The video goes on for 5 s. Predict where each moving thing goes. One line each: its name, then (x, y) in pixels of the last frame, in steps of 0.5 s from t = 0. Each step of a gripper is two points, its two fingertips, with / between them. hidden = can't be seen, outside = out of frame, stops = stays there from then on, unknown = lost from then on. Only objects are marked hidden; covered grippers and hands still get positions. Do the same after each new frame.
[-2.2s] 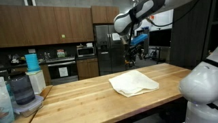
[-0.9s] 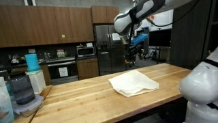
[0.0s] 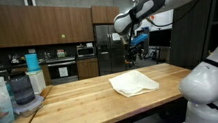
gripper: (141, 60)/(134, 66) (141, 60)/(134, 66) (141, 60)/(134, 66) (139, 62)/(132, 67) (131, 65)/(123, 69) (123, 64)/(115, 67) (118, 63)/(109, 66) (115, 65)/(106, 68) (113, 66)/(103, 69) (115, 67)/(106, 70) (117, 69)/(108, 72)

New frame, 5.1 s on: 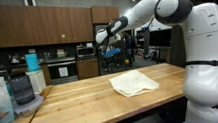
gripper: (118, 69)/(109, 73) (118, 70)/(109, 74) (118, 69)/(109, 73) (119, 73)/(110, 76) (118, 76)/(109, 78) (117, 78)/(108, 80) (113, 78)/(104, 79) (114, 76)/(106, 78) (116, 77)/(108, 80) (117, 79)/(110, 81) (115, 80)/(112, 81)

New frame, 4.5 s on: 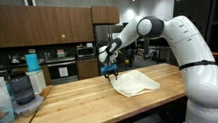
cream cloth: (134, 83) (135, 84) (135, 84) (130, 84) (125, 84) (124, 83) (128, 82) (136, 81) (142, 80) (143, 80) (144, 80)
gripper: (117, 79)/(110, 81) (115, 80)/(113, 81) (113, 81)/(113, 81) (108, 79)/(108, 79) (105, 71)/(105, 71) (108, 64)/(108, 64) (116, 62)/(116, 62) (129, 62)/(129, 62) (138, 63)/(138, 63) (144, 70)/(143, 70) (146, 75)/(145, 75)

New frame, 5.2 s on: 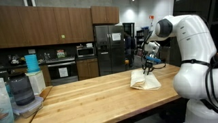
cream cloth: (144, 80) (144, 80) (144, 80) (144, 80) (144, 80) (142, 83) (138, 86) (136, 87) stops
gripper: (147, 75)/(144, 74) (150, 71)/(143, 69) (152, 68)/(144, 66) (151, 70)/(143, 69) (150, 73)/(141, 73) (145, 77)/(137, 77) (138, 80)/(130, 80) (136, 76)/(128, 76) (144, 68)/(135, 68) (145, 69)/(137, 69) (145, 69)/(137, 69)

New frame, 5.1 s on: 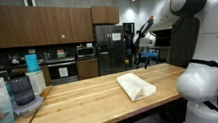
gripper: (145, 69)/(137, 69) (147, 67)/(139, 67) (148, 67)/(140, 67) (148, 67)/(141, 67) (146, 68)/(139, 67) (146, 69)/(140, 68) (144, 70)/(139, 70) (143, 70)/(137, 70) (143, 71)/(137, 71) (143, 72)/(137, 72) (143, 73)/(137, 73)

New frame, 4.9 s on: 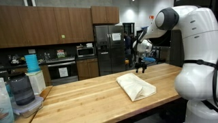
gripper: (143, 73)/(137, 73) (143, 74)/(138, 74) (144, 75)/(138, 74) (144, 76)/(138, 74) (144, 77)/(138, 76) (143, 77)/(138, 76) (141, 77)/(139, 77) (138, 78)/(136, 78) (137, 78)/(135, 78) (141, 75)/(135, 74) (142, 75)/(136, 74)

